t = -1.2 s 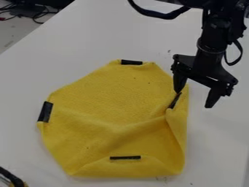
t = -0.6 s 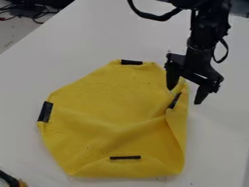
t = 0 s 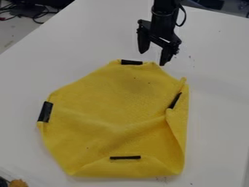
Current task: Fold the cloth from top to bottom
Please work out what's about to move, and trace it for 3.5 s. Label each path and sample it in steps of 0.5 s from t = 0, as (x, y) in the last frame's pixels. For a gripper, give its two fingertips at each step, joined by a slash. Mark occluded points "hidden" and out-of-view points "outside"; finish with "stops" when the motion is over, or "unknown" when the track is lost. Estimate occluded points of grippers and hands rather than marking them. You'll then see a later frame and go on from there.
yellow cloth with black tape: (118, 123) (118, 123) (118, 123) (117, 123) (117, 120) (116, 127) (116, 135) (115, 141)
black robot gripper: (142, 53)/(161, 66) (127, 63)/(146, 73) (125, 63)/(144, 72) (128, 65)/(136, 70) (131, 55)/(136, 59) (128, 79)/(135, 84) (118, 102)/(135, 109) (110, 114)/(135, 124)

